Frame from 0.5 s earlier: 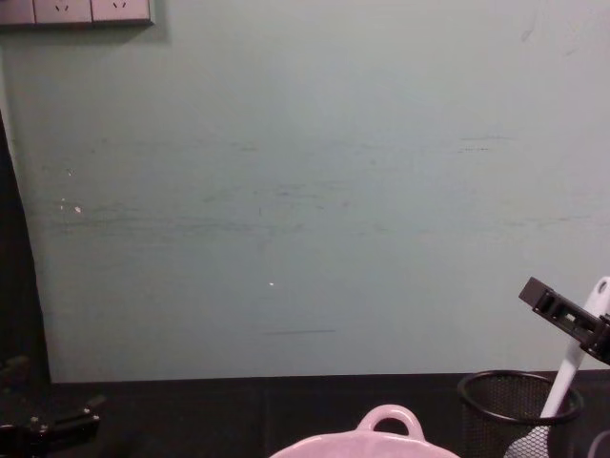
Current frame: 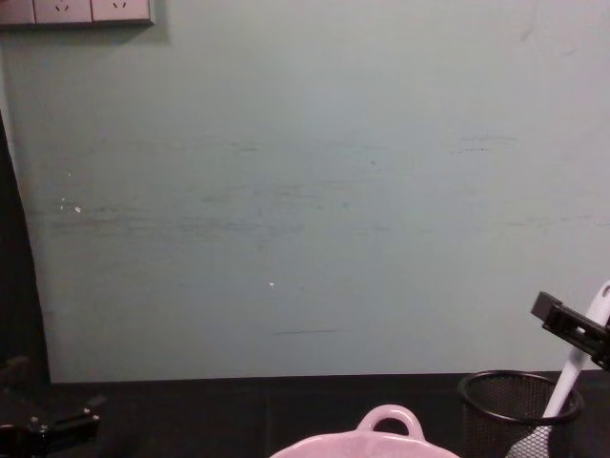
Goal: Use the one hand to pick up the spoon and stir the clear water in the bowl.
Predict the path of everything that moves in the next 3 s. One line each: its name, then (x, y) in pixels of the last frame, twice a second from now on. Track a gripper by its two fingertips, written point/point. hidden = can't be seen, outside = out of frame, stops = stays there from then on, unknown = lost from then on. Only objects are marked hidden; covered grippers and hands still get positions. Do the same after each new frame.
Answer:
robot's right gripper: (538, 302)/(605, 313) (556, 318)/outside (607, 314)/outside outside outside stops

